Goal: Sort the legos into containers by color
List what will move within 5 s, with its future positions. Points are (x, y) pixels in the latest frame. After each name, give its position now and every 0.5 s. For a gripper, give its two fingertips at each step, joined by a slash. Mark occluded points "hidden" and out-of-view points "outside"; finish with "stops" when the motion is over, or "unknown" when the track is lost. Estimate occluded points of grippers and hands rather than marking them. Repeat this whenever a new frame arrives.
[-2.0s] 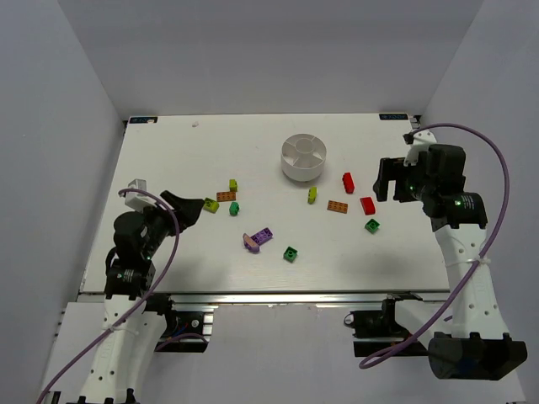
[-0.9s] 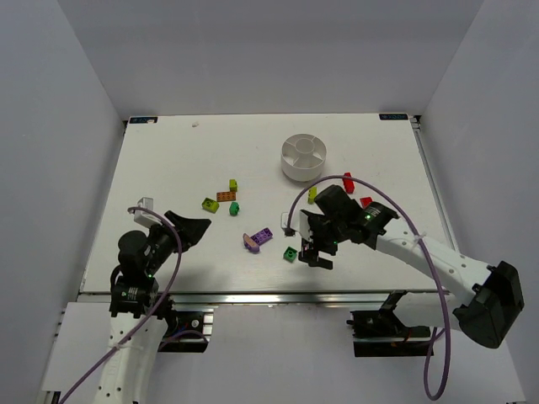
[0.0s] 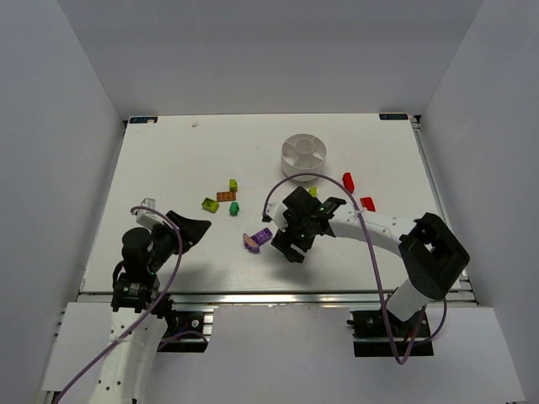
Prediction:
dark green square brick: hidden hidden hidden (299, 190) (317, 162) (318, 147) (318, 144) (319, 143) (319, 147) (319, 153) (318, 157)
robot's left gripper: (198, 229)/(209, 221) (199, 229)/(210, 222) (200, 227)/(210, 219) (201, 224)/(211, 216) (203, 224)/(212, 217) (204, 225)/(213, 218) (204, 226)/(213, 218) (205, 225)/(214, 217) (206, 223)/(214, 215) (219, 222)/(223, 219) (225, 202)/(242, 201)
robot's right gripper: (290, 260)/(298, 240) (288, 261)/(295, 244) (286, 253)/(289, 244) (294, 202)/(297, 194) (317, 164)/(322, 159) (315, 150)/(321, 149) (319, 145)/(326, 145) (318, 146)/(325, 146) (316, 146)/(327, 146) (326, 141)/(330, 138) (336, 183)/(346, 171)

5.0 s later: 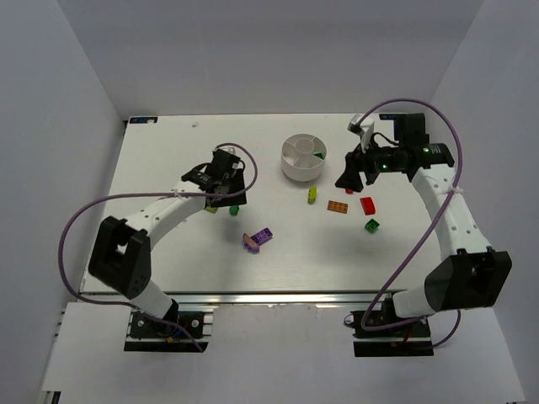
small green rounded brick: (234, 209) (234, 209) (234, 209) hidden hidden (319, 152) hidden hidden (319, 152) stops
robot's left gripper: (225, 202)/(242, 201) (225, 207)/(238, 209) (231, 208)/(237, 209) (302, 171)/(308, 171) (317, 149)/(323, 150) (320, 135)/(326, 136) (317, 141)/(325, 142) (319, 140)/(323, 141) (278, 145)/(298, 146) (236, 219)/(255, 215) (234, 218)/(251, 212)
robot's right gripper: (336, 184)/(346, 171) (340, 186)/(350, 173) (341, 186)/(352, 174) (361, 174)/(361, 174) (366, 175)/(366, 175) (366, 178)/(366, 178) (368, 178)/(368, 177) (365, 179)/(373, 175) (364, 205)/(385, 197) (370, 233)/(388, 226) (368, 232)/(384, 225)

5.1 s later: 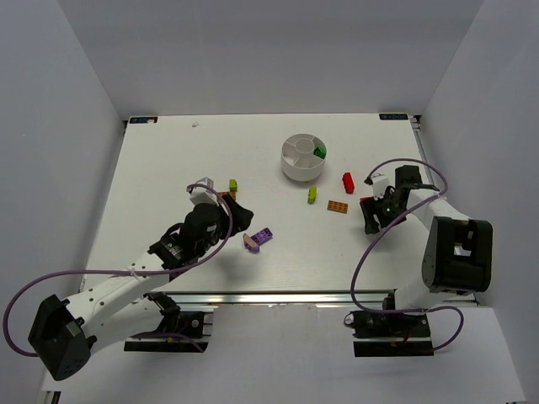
dark green square brick: hidden hidden (371, 226) hidden (324, 151) (320, 145) stops
robot's left gripper: (234, 218)/(251, 212) (234, 218)/(251, 212) (234, 218)/(251, 212) (234, 218)/(251, 212) (233, 219)/(251, 213) (234, 221)/(251, 215) (234, 221)/(251, 215) (239, 213)/(242, 212) (214, 195)/(227, 189) (224, 181)/(240, 178) (225, 180)/(238, 179)
robot's right gripper: (367, 232)/(384, 225) (368, 229)/(380, 222) (368, 227)/(375, 223) (357, 157)/(363, 153) (322, 149)/(327, 148) (319, 138)/(324, 138) (317, 142)/(325, 141) (321, 141)/(328, 138) (336, 181)/(340, 175) (341, 199)/(348, 189) (345, 200)/(352, 191)

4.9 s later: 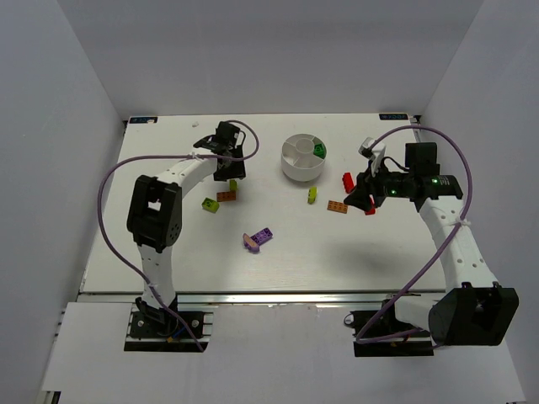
small lime brick: (233, 184) (233, 184) (250, 176) (279, 153) (292, 151) (292, 153) (289, 158) stops
robot's left gripper: (226, 179)/(239, 177) (229, 188)/(235, 187) (246, 181)/(252, 179) (280, 147)/(284, 144) (292, 150)/(296, 147) (289, 149)/(296, 143) (289, 145)/(293, 142) (242, 165)/(251, 160) (207, 220)/(220, 211) (200, 223)/(212, 213) (199, 224)/(211, 213)
robot's right gripper: (344, 200)/(351, 191) (346, 200)/(354, 192) (347, 200)/(355, 191) (346, 201)/(354, 193) (350, 200)/(357, 192) (350, 200)/(358, 192) (351, 200)/(359, 191) (331, 209)/(342, 201) (307, 196)/(324, 194) stops

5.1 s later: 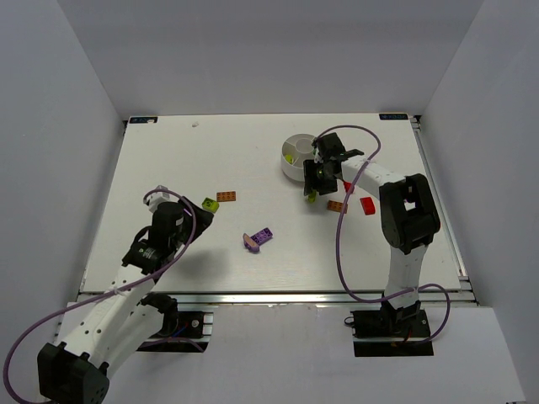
narrow lime brick: (312, 195) (312, 195) (314, 189) (298, 153) (291, 149) (289, 151) stops
robot's left gripper: (199, 225)/(211, 214) (198, 224)/(210, 213) (200, 220)/(211, 209) (203, 219)/(214, 209) (203, 221)/(214, 211) (205, 221)/(216, 210) (205, 221)/(216, 210) (207, 219)/(214, 212) (204, 220)/(218, 205) (202, 203)/(215, 189) (200, 206)/(213, 192)
robot's right gripper: (306, 194)/(320, 193) (309, 196)/(319, 196) (315, 197)/(321, 196) (296, 153)/(301, 149) (291, 152)/(297, 148) (289, 151)/(294, 147) (288, 152)/(296, 147) (285, 155)/(290, 151) (291, 170)/(300, 146) (322, 173)/(335, 153) (330, 173)/(344, 155)

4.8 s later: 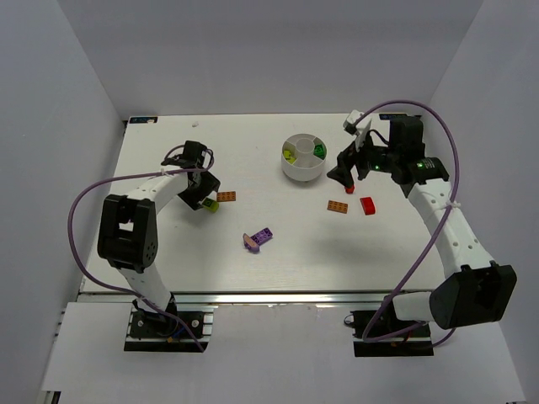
lime square brick: (211, 205) (211, 205) (210, 205) (233, 179) (270, 149) (292, 139) (292, 144) (290, 151) stops
robot's left gripper: (201, 205)/(214, 191) (200, 209)/(211, 197) (202, 207)/(208, 200) (217, 172)/(223, 166) (283, 138)/(289, 135) (289, 135)/(294, 131) (289, 136)/(294, 133) (287, 147)/(292, 144) (284, 146)/(293, 140) (281, 136)/(291, 130) (226, 162)/(231, 159)
robot's right gripper: (328, 173)/(341, 154) (330, 173)/(345, 155) (333, 171)/(348, 154) (340, 166)/(348, 158) (345, 161)/(349, 157) (345, 163)/(351, 158) (346, 163)/(353, 157) (348, 162)/(355, 156) (349, 162)/(356, 156) (344, 170)/(355, 158) (324, 208)/(326, 189)

